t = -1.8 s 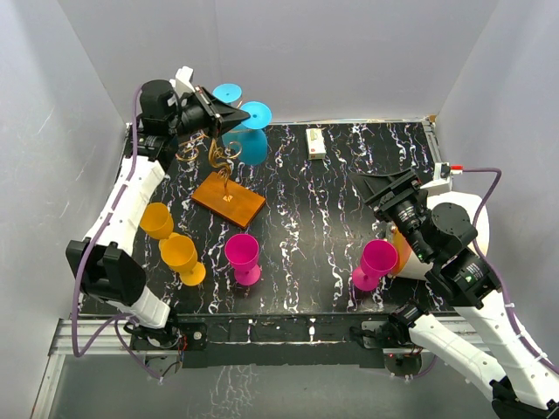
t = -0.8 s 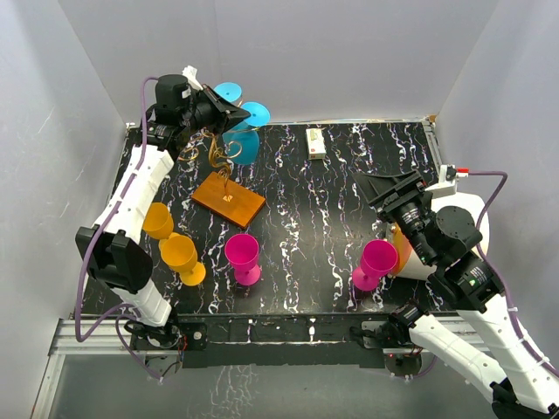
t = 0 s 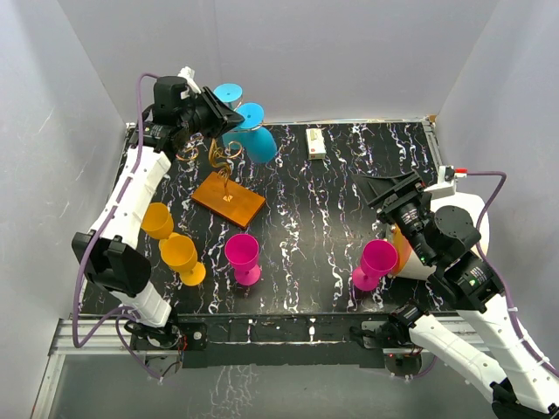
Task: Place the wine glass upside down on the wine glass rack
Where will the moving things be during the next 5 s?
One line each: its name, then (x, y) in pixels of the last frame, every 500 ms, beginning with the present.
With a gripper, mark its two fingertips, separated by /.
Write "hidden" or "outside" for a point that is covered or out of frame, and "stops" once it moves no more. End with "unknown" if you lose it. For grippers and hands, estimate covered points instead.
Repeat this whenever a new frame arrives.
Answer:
pink wine glass: (375, 264) (375, 264) (375, 264) (375, 264) (373, 260) (357, 234) (352, 186) (353, 155) (345, 150) (340, 150) (338, 151)
robot's left gripper: (238, 122)/(242, 118) (227, 126)/(237, 118) (195, 149)/(222, 149) (184, 166)/(213, 174) (193, 153)/(221, 165) (194, 135)/(220, 146) (231, 117)/(237, 118) (290, 127)/(293, 119) (311, 145)/(317, 134) (319, 143)/(324, 132) (323, 132)/(324, 130)
robot's right gripper: (353, 175)/(363, 186) (352, 182)/(363, 194) (355, 206)/(376, 215) (357, 239)/(377, 244) (361, 247)/(368, 249) (356, 231)/(358, 232) (355, 177)/(356, 178) (367, 155)/(368, 156) (357, 152)/(358, 153) (350, 155)/(351, 156) (346, 167)/(346, 167)

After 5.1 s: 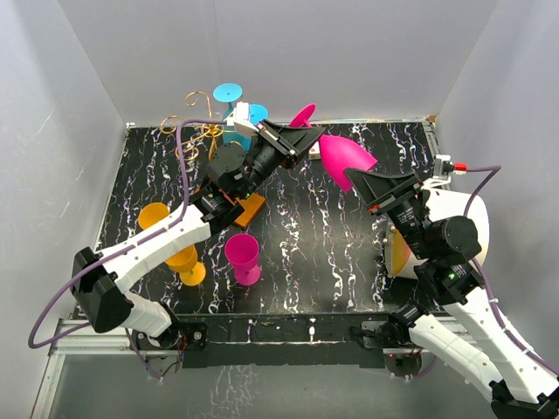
pink wine glass: (337, 152) (325, 159) (310, 180) (298, 202) (292, 206) (298, 205) (309, 207) (309, 211) (303, 216) (299, 215) (296, 214)
robot's left gripper: (322, 130)/(322, 129) (313, 129)/(314, 128) (305, 159)/(307, 159) (302, 189)/(303, 190) (301, 194)/(302, 196) (298, 200)/(300, 204) (289, 210)/(299, 225) (283, 217)/(297, 220) (287, 208)/(295, 208) (295, 209)/(295, 209) (288, 207)/(289, 206)
robot's right gripper: (345, 168)/(345, 168) (338, 174)/(345, 178) (358, 168)/(369, 180) (334, 171)/(344, 179) (310, 186)/(317, 191) (304, 192)/(305, 194) (317, 194)/(318, 195) (316, 202)/(317, 203) (310, 209)/(311, 210) (306, 210)/(306, 210) (305, 210)/(306, 210)

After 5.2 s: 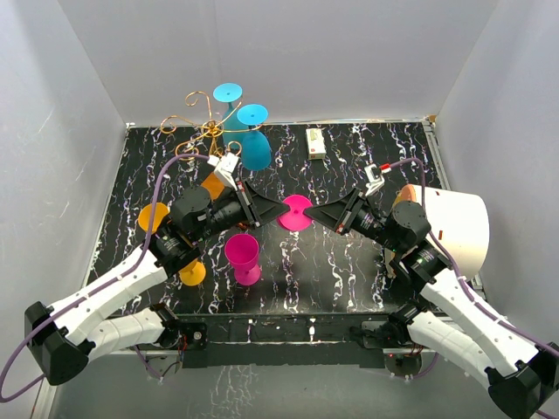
pink wine glass: (295, 213) (288, 196) (286, 167) (269, 152) (248, 147) (234, 150) (222, 154) (219, 160) (228, 158) (232, 158) (233, 162)
robot's left gripper: (288, 205)/(288, 205) (284, 193)/(285, 193) (280, 156)/(280, 156) (269, 136)/(269, 135) (246, 127)/(247, 126) (228, 131)/(228, 131) (216, 134)/(216, 133) (214, 143)/(215, 142) (224, 143)/(225, 142) (230, 143)/(230, 142) (224, 142)/(225, 142)
robot's right gripper: (305, 210)/(305, 210) (311, 203)/(317, 206) (336, 193)/(344, 195) stops

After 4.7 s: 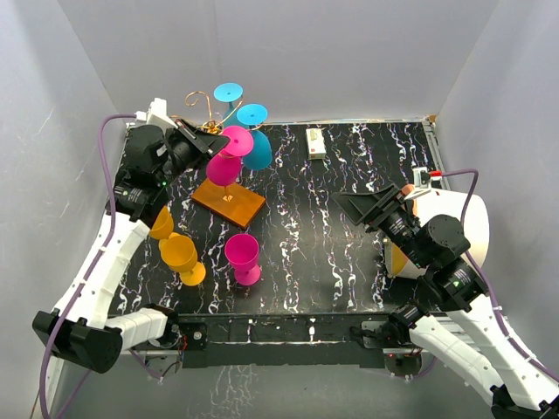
pink wine glass: (229, 156) (236, 166) (240, 170) stops
pink wine glass: (244, 258) (244, 258) (244, 258) (244, 258) (244, 258) (246, 260) (249, 256) (241, 218) (218, 168) (205, 152) (200, 149)
robot's left gripper: (227, 139)/(227, 138) (220, 142)/(222, 140) (209, 146)/(216, 140) (182, 140)/(203, 134) (154, 158)/(183, 152) (153, 157)/(182, 151) (157, 155)/(186, 150) (183, 144)/(210, 159) (173, 138)/(195, 135) (151, 153)/(160, 137) (173, 139)/(174, 126)
robot's right gripper: (332, 193)/(341, 197) (332, 193)/(341, 197) (332, 192)/(340, 196) (299, 194)/(314, 197) (244, 243)/(265, 237) (253, 255)/(261, 252) (261, 246)/(264, 245) (266, 207)/(268, 206) (242, 160)/(245, 160) (229, 144)/(232, 145) (224, 144)/(227, 144)

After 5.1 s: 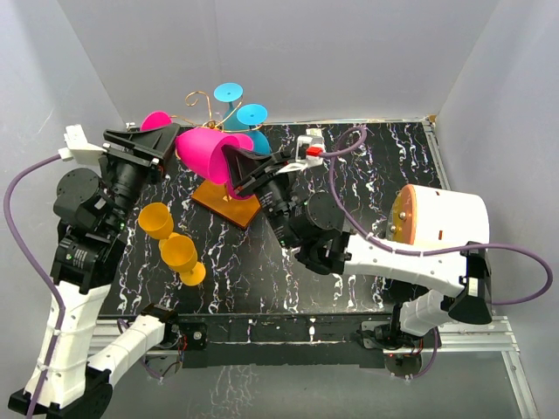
pink wine glass: (198, 148) (193, 153) (179, 157) (187, 169) (203, 185) (202, 191) (200, 195) (206, 197) (213, 203) (217, 203) (218, 203)
robot's left gripper: (176, 134)/(176, 123) (169, 123)/(168, 122) (156, 122)/(156, 121) (172, 134)/(173, 133) (212, 161)/(214, 162) (212, 170)/(213, 172) (210, 175)/(211, 177) (198, 189)/(211, 197) (179, 206)/(188, 204) (188, 193)/(195, 186) (203, 186)/(207, 181)
robot's right gripper: (225, 146)/(228, 145) (220, 161)/(222, 160) (234, 170)/(248, 167) (245, 190)/(265, 184) (240, 178)/(258, 177) (212, 174)/(224, 178) (207, 176)/(211, 179) (207, 184)/(208, 185) (217, 198)/(218, 199) stops

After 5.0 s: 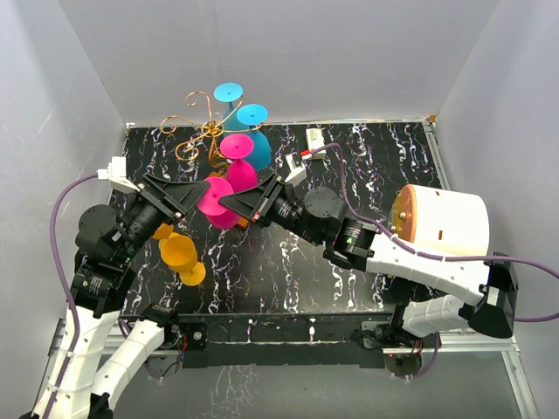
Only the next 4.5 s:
pink wine glass: (218, 203) (218, 201) (201, 202) (157, 179) (135, 143) (141, 113) (163, 116) (178, 120) (187, 114) (195, 112)
robot's left gripper: (204, 186)/(208, 181) (211, 185)/(212, 184) (205, 184)/(205, 184) (163, 157)/(164, 157) (156, 118)/(157, 118) (161, 92)/(162, 92) (183, 94)/(183, 94) (192, 99)/(192, 99) (196, 94)/(197, 94) (197, 91)/(198, 90)
robot's right gripper: (221, 198)/(222, 199) (221, 197)/(222, 198) (224, 196)/(232, 203) (237, 197)/(245, 205) (246, 193)/(254, 201) (248, 197)/(257, 204) (253, 194)/(263, 201) (254, 194)/(263, 201) (255, 194)/(265, 202) (260, 194)/(268, 202)

